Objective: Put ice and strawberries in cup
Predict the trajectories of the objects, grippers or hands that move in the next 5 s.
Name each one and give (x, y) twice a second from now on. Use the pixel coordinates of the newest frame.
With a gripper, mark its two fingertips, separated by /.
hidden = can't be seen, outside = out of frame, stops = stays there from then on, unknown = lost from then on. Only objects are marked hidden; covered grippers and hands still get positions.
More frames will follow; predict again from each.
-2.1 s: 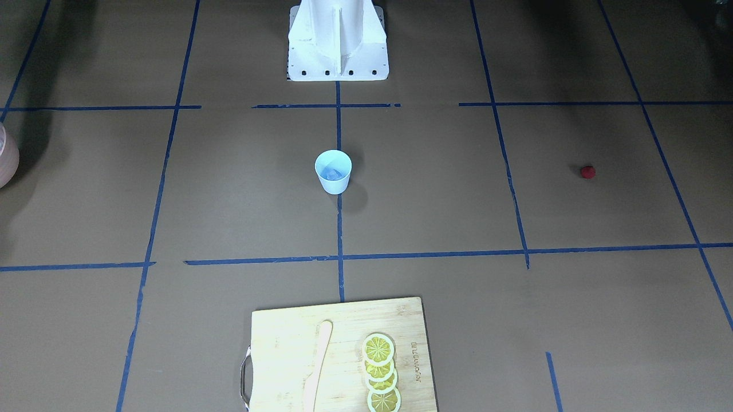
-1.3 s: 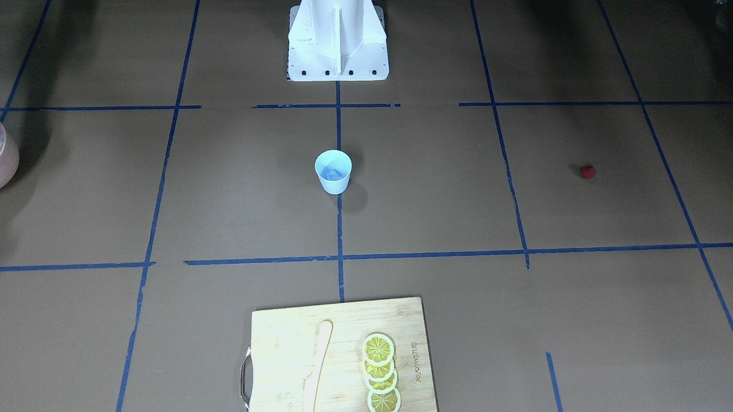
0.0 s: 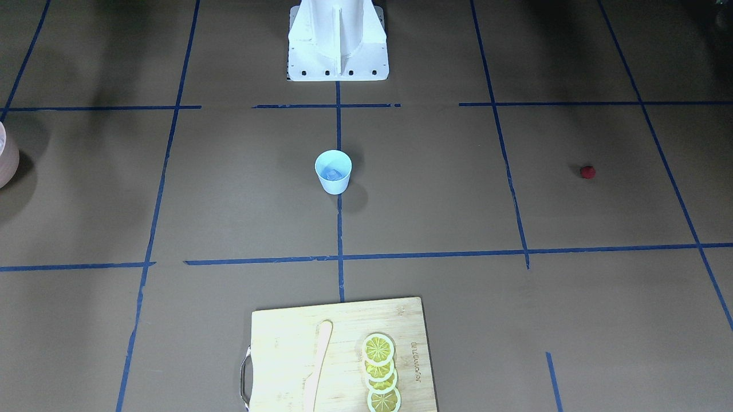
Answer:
clear ice cube: hidden (191, 169) (233, 169) (303, 169) (319, 167) (330, 164) (336, 167) (334, 174) stops
left gripper: outside (184, 172)/(200, 168) (226, 171)/(242, 168) (296, 169)/(310, 168) (312, 167)/(325, 166) (324, 165)/(337, 164) (325, 163)/(349, 161) (295, 165)/(341, 160) (225, 173)/(277, 166) (155, 181)/(214, 172) (90, 189)/(154, 177)

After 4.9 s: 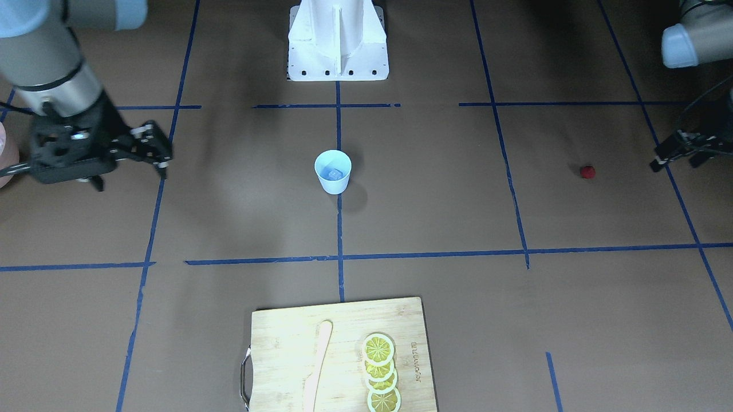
red strawberry: (588, 172) (588, 172) (588, 172) (588, 172) (588, 172) (588, 172) (587, 165) (586, 158) (585, 152) (566, 125) (491, 127)
left gripper: (100, 188)/(164, 176) (53, 193)/(120, 181) (9, 198)/(78, 185) (9, 198)/(78, 185) (9, 198)/(78, 185) (9, 198)/(78, 185) (9, 198)/(78, 185) (8, 197)/(78, 185) (8, 197)/(78, 185) (0, 197)/(66, 185) (0, 192)/(21, 181)
right gripper: (655, 169)/(694, 164) (614, 174)/(651, 168) (574, 179)/(611, 173) (575, 179)/(612, 174) (576, 179)/(611, 174) (576, 179)/(608, 174) (577, 171)/(603, 167) (578, 163)/(598, 159) (578, 155)/(593, 152) (559, 128)/(574, 126) (483, 131)/(499, 129)

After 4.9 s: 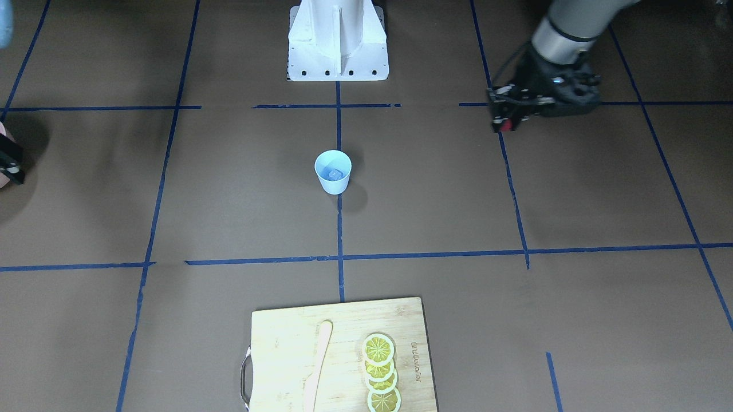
red strawberry: (505, 125) (441, 137) (376, 148) (350, 154) (336, 158) (332, 159) (330, 165) (328, 174) stops
right gripper: (497, 128)/(513, 126) (433, 140)/(449, 138) (368, 152)/(385, 150) (342, 157)/(359, 156) (328, 161)/(344, 161) (324, 161)/(340, 161) (324, 161)/(354, 161) (326, 161)/(374, 160) (413, 168)/(463, 167) (523, 178)/(572, 180) (637, 182)/(689, 183)

